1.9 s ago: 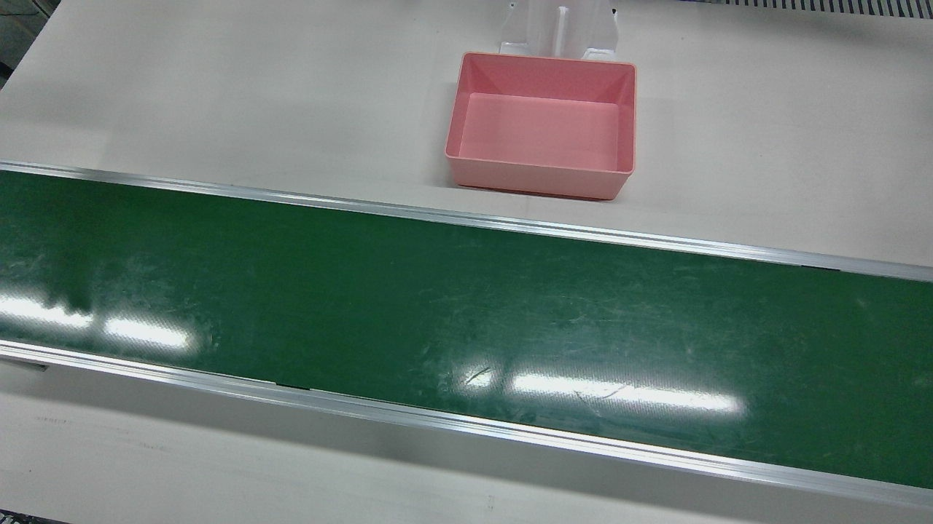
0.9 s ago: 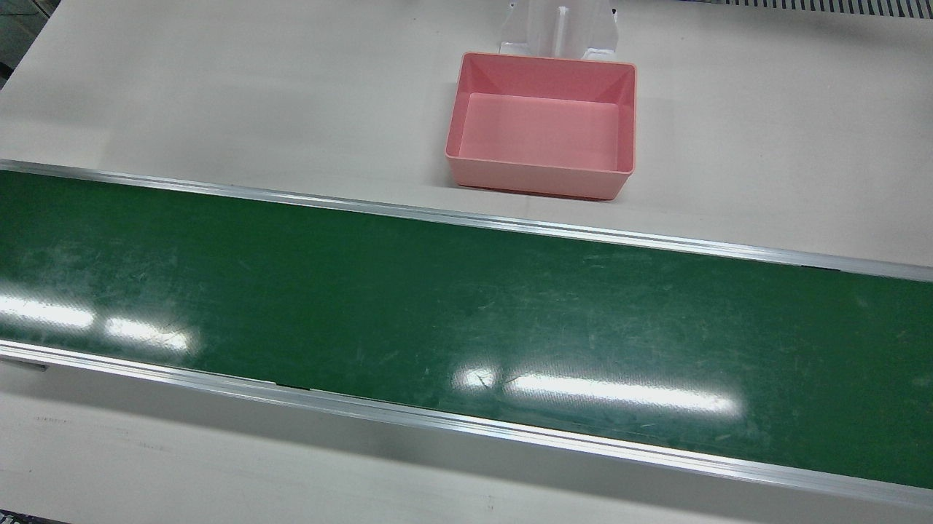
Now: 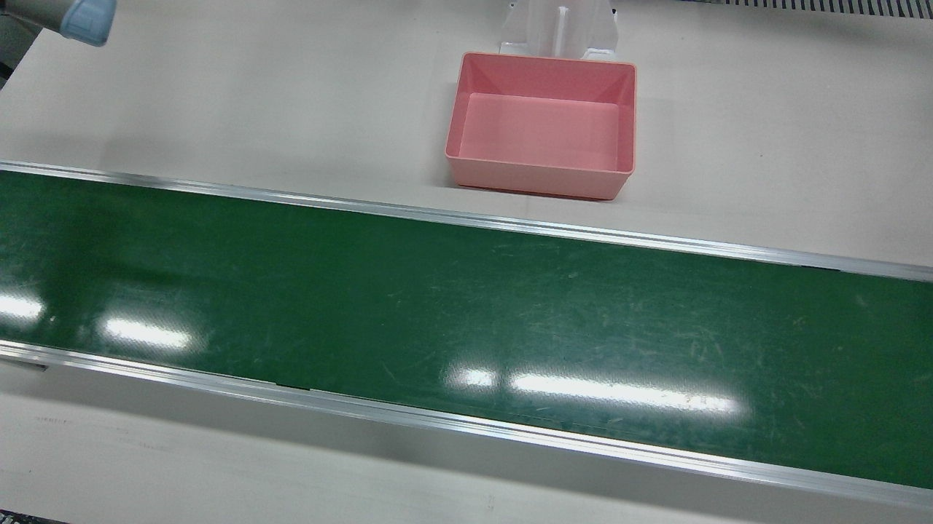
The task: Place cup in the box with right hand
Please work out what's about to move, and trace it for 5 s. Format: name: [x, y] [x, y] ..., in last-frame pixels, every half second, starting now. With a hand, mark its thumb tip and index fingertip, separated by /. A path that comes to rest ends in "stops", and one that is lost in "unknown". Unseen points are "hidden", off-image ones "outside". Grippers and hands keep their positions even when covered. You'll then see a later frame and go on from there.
light blue plastic cup: hidden hidden hidden [872, 354] [815, 346] [756, 338] [697, 329] [635, 320] [573, 311] [511, 303] [454, 295]
five-fingered robot hand: outside outside outside [278, 243]/[184, 365] [264, 227]/[183, 362] [262, 226]/[178, 359] [274, 240]/[170, 357] [283, 243]/[180, 355] [292, 244]/[193, 354] [301, 244]/[206, 352] [312, 239]/[220, 347]

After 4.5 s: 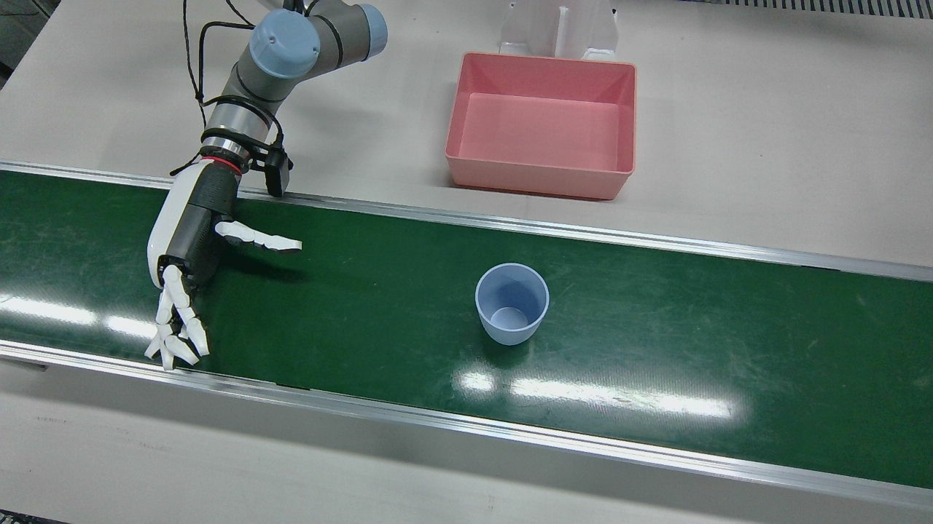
light blue plastic cup: [512, 303] [455, 295] [398, 288] [343, 281] [291, 275] [267, 268] [252, 253] [334, 174] [415, 94] [483, 42] [515, 71]
five-fingered robot hand: [300, 245]/[206, 352] [312, 240]/[220, 347] [324, 234]/[234, 342] [331, 232]/[244, 339] [332, 233]/[249, 339] [314, 247]/[251, 327] [304, 253]/[261, 308] [379, 168]/[352, 227] [454, 84]/[443, 145] [514, 19]/[518, 89] [531, 13]/[542, 106]

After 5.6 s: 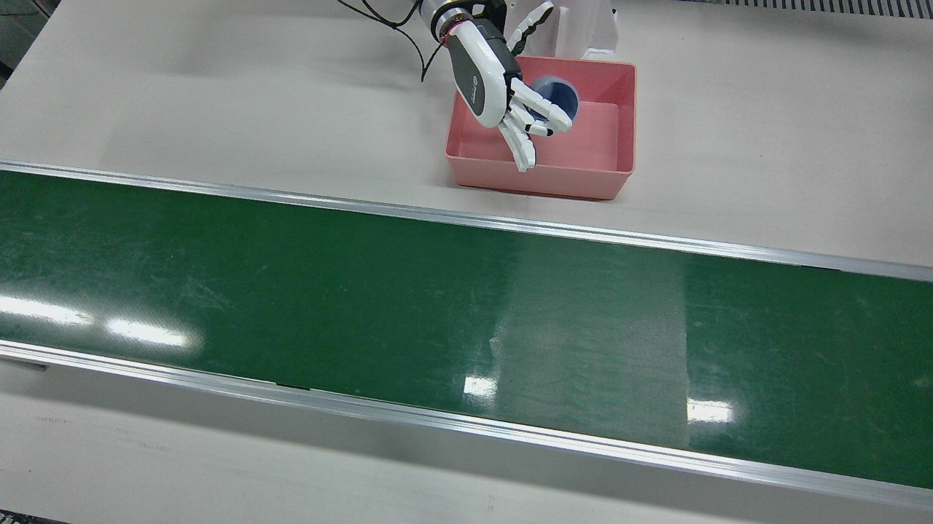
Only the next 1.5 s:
light blue plastic cup: [551, 103] [579, 143] [591, 152] [600, 154]
five-fingered robot hand: [550, 6]/[569, 125] [485, 2]/[522, 107] [312, 27]/[318, 146] [115, 57]/[80, 199]

